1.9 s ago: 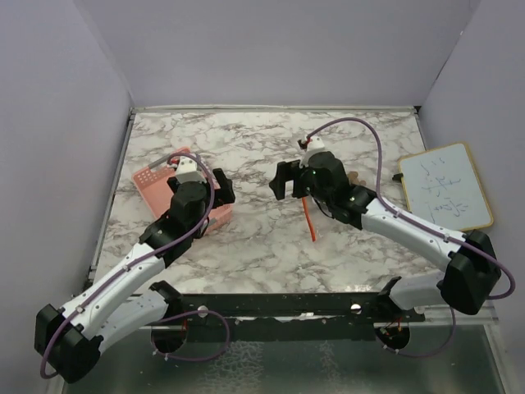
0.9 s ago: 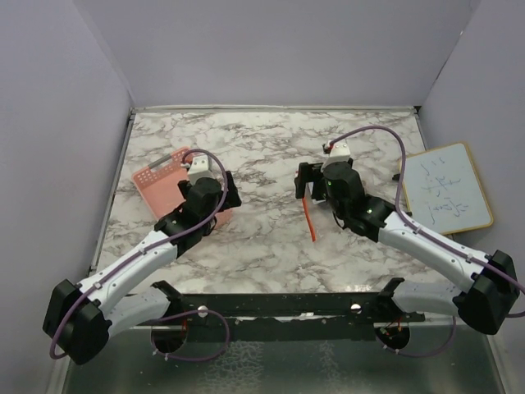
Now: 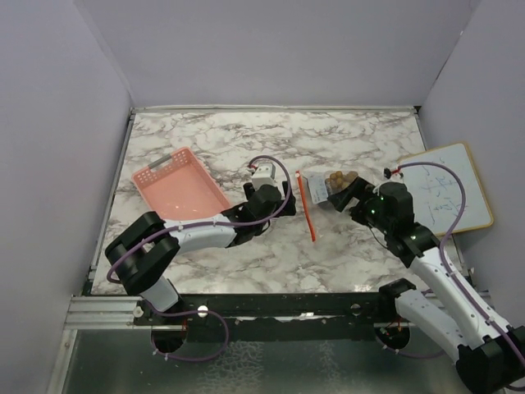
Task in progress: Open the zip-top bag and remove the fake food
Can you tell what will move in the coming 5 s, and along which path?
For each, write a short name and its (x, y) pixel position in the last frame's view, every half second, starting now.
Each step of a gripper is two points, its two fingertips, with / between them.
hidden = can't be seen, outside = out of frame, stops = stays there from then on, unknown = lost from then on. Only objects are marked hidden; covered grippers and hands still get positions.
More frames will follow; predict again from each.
clear zip-top bag with orange zipper: (335, 200) (335, 200) (336, 201) (339, 205) (340, 207) (338, 203) (329, 193) (313, 180) (307, 175) (301, 170) (301, 177)
dark red round fake fruit: (325, 199) (325, 199) (325, 199) (328, 202) (330, 205) (328, 202) (320, 192) (307, 178) hidden hidden (288, 172)
bunch of tan fake grapes: (343, 181) (343, 181) hidden (345, 193) (345, 194) (346, 191) (337, 185) (319, 178) (317, 174) hidden (310, 187)
dark green fake fruit: hidden hidden hidden hidden hidden hidden hidden (314, 182) hidden hidden (304, 189)
robot's left gripper: (269, 199)/(294, 199) (269, 200)/(294, 200) (274, 197)/(299, 196) (299, 212)/(315, 205) (312, 213)/(320, 205) (317, 205)/(317, 205) (307, 182)/(307, 182) (294, 174)/(295, 173) (299, 176)/(299, 176) (301, 173)/(301, 173) (284, 178)/(301, 175)
robot's right gripper: (330, 197)/(350, 208) (327, 215)/(331, 217) (332, 201)/(332, 202) (333, 202)/(333, 202) (334, 212)/(335, 212) (333, 211)/(337, 213) (320, 217)/(337, 215) (315, 210)/(329, 205) (300, 205)/(316, 199) (309, 194)/(318, 191) (316, 187)/(317, 187)

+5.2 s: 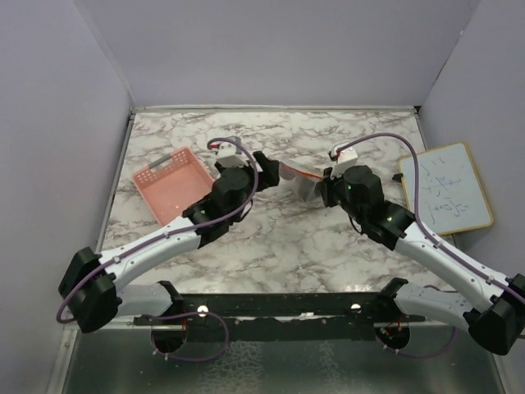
clear zip-top bag with orange zipper: (302, 181) (305, 181) (300, 187) (305, 187) (307, 192) (306, 197) (305, 198) (304, 198) (301, 196) (284, 195) (266, 194)
dark red round fake fruit: (288, 172) (292, 162) (281, 174) (284, 173) (286, 180) (284, 185) (283, 184) (280, 185) (279, 184) (271, 183) (263, 181)
bunch of tan fake grapes: (310, 187) (302, 189) (296, 195) (299, 196) (303, 201) (301, 207) (299, 206) (299, 205) (295, 204) (274, 195) (252, 187)
dark green fake fruit: (304, 189) (299, 193) (300, 201) (306, 202) (311, 208) (307, 215) (307, 215) (306, 212) (301, 211) (280, 208) (260, 204)
robot's left gripper: (252, 166)/(277, 162) (246, 164)/(270, 169) (251, 153)/(268, 167) (268, 160)/(275, 182) (267, 156)/(272, 179) (269, 157)/(272, 173) (272, 164)/(273, 166) (271, 162)/(272, 170) (269, 156)/(273, 177) (271, 165)/(271, 166) (264, 162)/(264, 162)
robot's right gripper: (318, 183)/(319, 182) (314, 168)/(315, 167) (315, 171)/(315, 171) (324, 174)/(325, 173) (326, 180)/(327, 179) (327, 184)/(327, 183) (325, 186)/(325, 185) (320, 180)/(321, 180) (323, 179)/(324, 179) (324, 179)/(325, 179) (316, 190)/(329, 175)

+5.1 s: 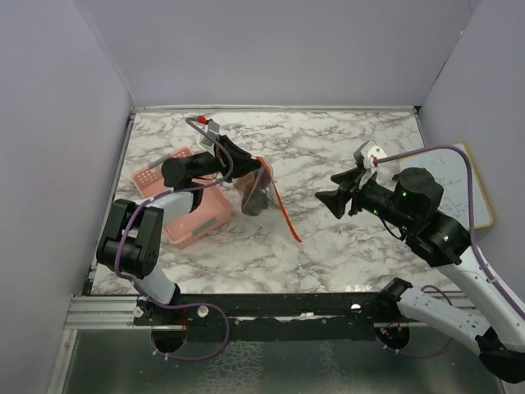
clear zip-top bag with orange zipper: (262, 194) (299, 198) (298, 200) (298, 202) (300, 207) (302, 211) (301, 207) (293, 192) (279, 170) (281, 173) (294, 198)
dark red round fake fruit: (262, 181) (293, 183) (290, 190) (289, 195) (300, 210) (312, 226) (312, 224) (306, 211) (292, 188) (295, 188) (311, 217)
bunch of tan fake grapes: (247, 185) (281, 194) (277, 198) (276, 202) (278, 203) (279, 204) (279, 201) (274, 191) (262, 171) (264, 170) (281, 197)
dark green fake fruit: (255, 204) (297, 212) (296, 215) (294, 218) (293, 220) (293, 220) (293, 220) (286, 210) (273, 188) (277, 188) (294, 216)
robot's left gripper: (265, 161)/(265, 161) (291, 168)/(291, 168) (287, 178)/(287, 179) (287, 182)/(287, 183) (288, 186)/(288, 187) (288, 186)/(288, 186) (286, 177)/(286, 178) (271, 161)/(271, 161) (261, 137)/(261, 137) (261, 149)/(262, 149) (272, 167)/(272, 167)
robot's right gripper: (315, 192)/(329, 177) (294, 187)/(302, 177) (294, 176)/(295, 175) (285, 182)/(291, 174) (281, 181)/(284, 177) (283, 179)/(284, 178) (296, 182)/(297, 181) (310, 191)/(311, 189) (317, 194)/(318, 193) (311, 196)/(321, 187) (291, 194)/(302, 185)

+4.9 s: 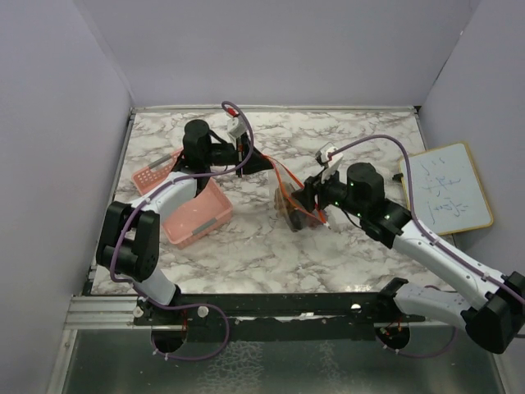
clear zip-top bag with orange zipper: (295, 197) (290, 199) (289, 195) (287, 185) (286, 178) (287, 179) (280, 168) (275, 164) (291, 200) (293, 203) (294, 206)
dark red round fake fruit: (313, 218) (306, 217) (304, 212) (302, 198) (302, 188) (301, 189) (287, 181) (266, 184) (278, 214) (279, 217) (281, 222)
bunch of tan fake grapes: (285, 198) (271, 195) (272, 191) (277, 182) (280, 176) (283, 173) (274, 159) (271, 148) (295, 179) (299, 182) (300, 185)
dark green fake fruit: (296, 218) (287, 213) (287, 211) (287, 205) (288, 199) (290, 199) (290, 199) hidden hidden hidden hidden
robot's left gripper: (273, 164)/(273, 164) (276, 172)/(276, 172) (271, 154)/(278, 170) (246, 150)/(264, 158) (260, 186)/(275, 184) (278, 187)/(283, 186) (271, 175)/(271, 175) (271, 141)/(271, 141) (287, 189)/(287, 189) (295, 195)/(295, 195) (299, 194)/(299, 194)
robot's right gripper: (292, 193)/(303, 183) (293, 191)/(298, 187) (290, 183)/(291, 182) (290, 153)/(290, 153) (287, 153)/(288, 153) (288, 155)/(288, 155) (291, 155)/(292, 155) (289, 166)/(290, 165) (310, 207)/(317, 206) (316, 202)/(316, 201) (298, 209)/(298, 209)

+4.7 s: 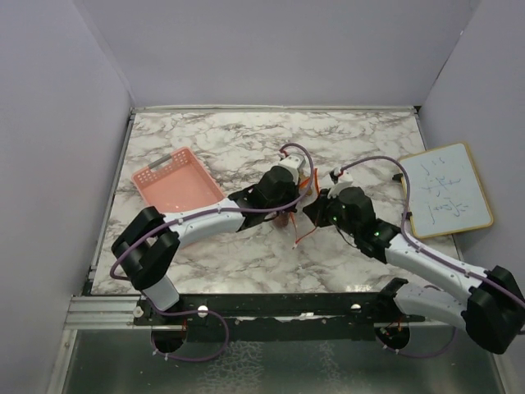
clear zip-top bag with orange zipper: (295, 205) (294, 207) (292, 209) (290, 213) (290, 215) (290, 218) (289, 220) (288, 219) (291, 215) (294, 209) (297, 210)
dark red round fake fruit: (281, 219) (282, 223) (282, 228) (281, 233) (281, 234) (281, 235) (280, 236) (279, 237) (282, 234) (291, 219) (296, 203)
bunch of tan fake grapes: (302, 184) (298, 186) (296, 187) hidden hidden hidden hidden hidden (291, 191) stops
dark green fake fruit: hidden hidden hidden hidden hidden (288, 234) (287, 235) (287, 235) (290, 223) (293, 217) (295, 216)
robot's left gripper: (299, 197)/(300, 197) (296, 194)/(296, 194) (292, 194)/(293, 194) (293, 199)/(293, 199) (293, 200)/(293, 200) (293, 204)/(293, 204) (291, 202)/(291, 202) (290, 201)/(291, 201) (285, 200)/(285, 200) (277, 205)/(278, 205) (279, 212)/(279, 212)
robot's right gripper: (304, 207)/(305, 207) (296, 212)/(296, 212) (292, 215)/(295, 215) (276, 222)/(290, 219) (276, 228)/(288, 223) (276, 234)/(291, 225) (275, 239)/(288, 232) (276, 242)/(284, 236) (281, 236)/(289, 230) (291, 223)/(301, 219) (292, 201)/(303, 197)

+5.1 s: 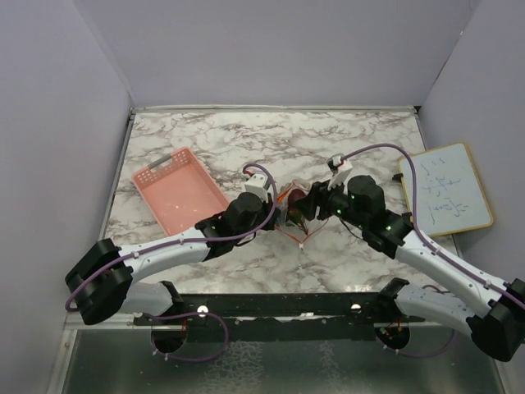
clear zip-top bag with orange zipper: (298, 211) (286, 209) (284, 207) (290, 210) (304, 202) (317, 192) (320, 189) stops
pink plastic basket: (182, 197) (182, 197) (182, 197) (182, 197) (182, 197) (180, 190) (187, 177) stops
dark red round fake fruit: (297, 199) (291, 187) (284, 179) (295, 177) (300, 178) (302, 181) (301, 182) (289, 189) (234, 181) (201, 190) hidden
dark green fake fruit: (295, 215) (290, 211) (288, 209) (293, 210) (297, 210) (316, 201) (325, 196) hidden hidden hidden (325, 196)
robot's left gripper: (279, 211)/(280, 211) (270, 219)/(271, 219) (251, 218)/(276, 224) (220, 196)/(247, 195) (194, 188)/(215, 181) (204, 177)/(214, 174) (218, 165)/(218, 165) (205, 162)/(227, 158) (160, 184)/(181, 170) (154, 197)/(174, 181) (162, 189)/(186, 175)
robot's right gripper: (295, 201)/(306, 196) (291, 186)/(302, 181) (283, 177)/(293, 172) (299, 172)/(309, 165) (298, 179)/(308, 173) (300, 183)/(310, 176) (300, 184)/(311, 178) (286, 190)/(296, 184) (232, 183)/(241, 175) (193, 187)/(207, 173) (223, 171)/(242, 154)

